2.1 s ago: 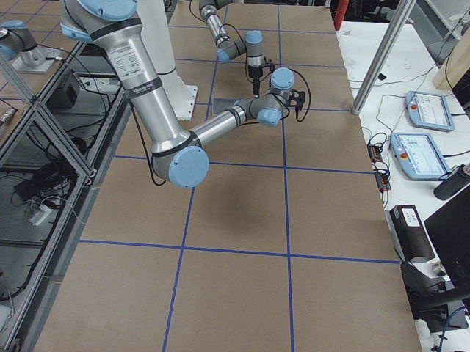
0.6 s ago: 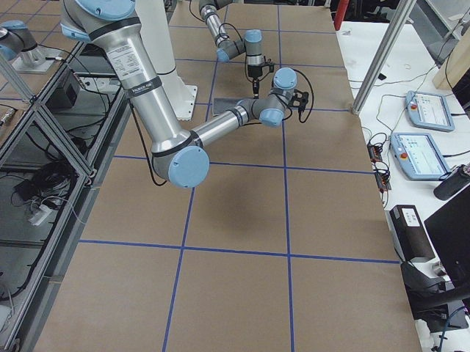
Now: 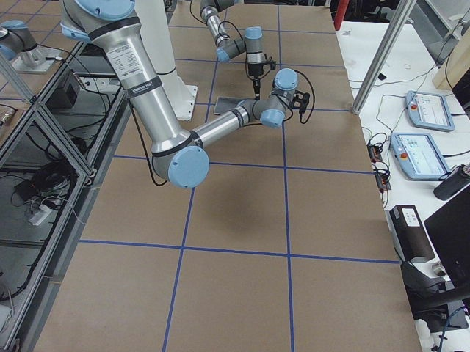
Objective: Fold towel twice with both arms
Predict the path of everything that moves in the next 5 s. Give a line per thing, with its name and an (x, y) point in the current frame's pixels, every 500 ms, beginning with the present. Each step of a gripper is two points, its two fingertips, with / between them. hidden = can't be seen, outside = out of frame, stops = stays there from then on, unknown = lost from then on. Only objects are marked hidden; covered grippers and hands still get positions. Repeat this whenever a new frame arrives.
grey and pink towel: (237, 107) (250, 108) hidden hidden hidden hidden hidden hidden hidden hidden hidden
robot's left gripper: (258, 100)/(258, 100) (271, 99)/(271, 99) (285, 99)/(285, 99) (289, 98)/(289, 98) (291, 96)/(291, 97) (295, 88)/(297, 92) (285, 84)/(290, 87) (267, 84)/(277, 86) (253, 94)/(262, 96) (246, 97)/(255, 100) (245, 98)/(254, 102)

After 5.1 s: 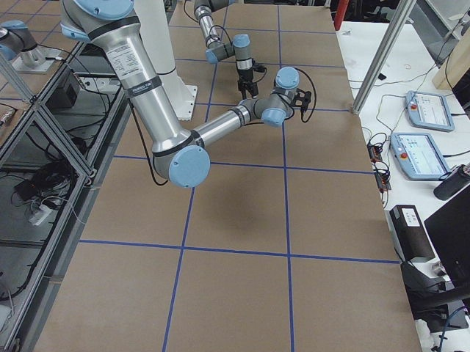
robot's left gripper: (245, 99)/(254, 102) (246, 100)/(253, 103) (249, 102)/(250, 103) (253, 97)/(253, 97) (266, 93)/(266, 93) (281, 95)/(281, 95) (288, 94)/(288, 94) (291, 98)/(292, 98) (293, 97)/(295, 97) (295, 88)/(307, 88) (292, 72)/(303, 72)
robot's right gripper: (286, 100)/(280, 118) (286, 101)/(281, 118) (287, 101)/(281, 118) (287, 101)/(282, 119) (288, 101)/(282, 119) (287, 102)/(282, 119) (287, 102)/(282, 119) (287, 102)/(282, 120) (287, 102)/(282, 120) (288, 99)/(282, 117) (290, 88)/(286, 106)

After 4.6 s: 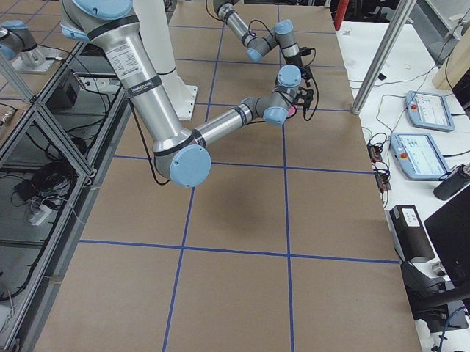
robot's left gripper: (295, 87)/(308, 86) (291, 70)/(302, 70) (291, 51)/(301, 51) (292, 43)/(301, 44) stops
robot's right gripper: (288, 98)/(283, 116) (290, 86)/(286, 104) (286, 86)/(284, 95) (283, 90)/(283, 90) (285, 94)/(285, 94) (284, 94)/(284, 94) (284, 94)/(284, 94) (285, 97)/(285, 97) (286, 100)/(286, 100) (287, 96)/(287, 97) (297, 89)/(295, 99)

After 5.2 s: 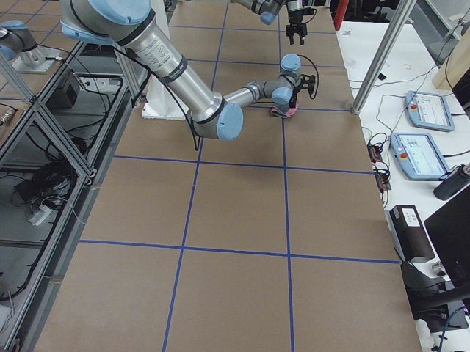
robot's right gripper: (296, 93)/(294, 105) (294, 100)/(293, 112) (289, 104)/(289, 114) (288, 106)/(288, 116) (287, 107)/(288, 114) (287, 108)/(288, 115) (287, 108)/(288, 114) (288, 110)/(288, 112) (291, 110)/(291, 110) (293, 109)/(293, 109) (290, 106)/(291, 107)

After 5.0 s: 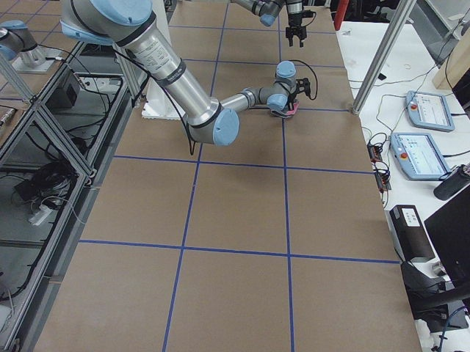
robot's left gripper: (291, 46)/(300, 47) (291, 46)/(300, 47) (291, 46)/(300, 47) (291, 46)/(300, 47) (291, 46)/(300, 47) (291, 46)/(300, 47) (291, 46)/(300, 47) (291, 46)/(300, 47) (292, 45)/(302, 45) (300, 31)/(306, 32) (304, 9)/(306, 13)
robot's right gripper: (291, 106)/(291, 107) (289, 103)/(290, 111) (288, 105)/(289, 112) (287, 106)/(289, 114) (288, 108)/(289, 112) (290, 110)/(290, 110) (294, 109)/(294, 109) (294, 108)/(295, 111) (300, 101)/(303, 116) (317, 110)/(321, 127) (325, 129)/(331, 147)

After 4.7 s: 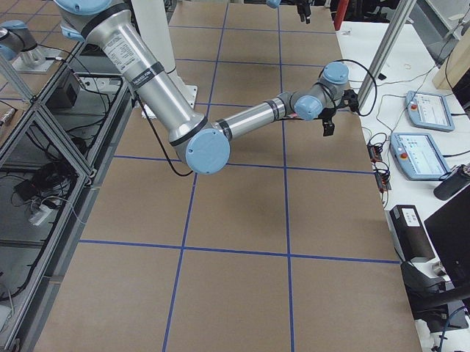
robot's left gripper: (302, 21)/(307, 23) (303, 1)/(305, 6) outside outside outside outside outside stops
robot's right gripper: (321, 117)/(326, 134) (324, 140)/(330, 159) (315, 167)/(319, 188) (288, 190)/(288, 213) (271, 204)/(270, 227) (266, 202)/(264, 226) (258, 208)/(255, 233) (255, 212)/(252, 238) stops

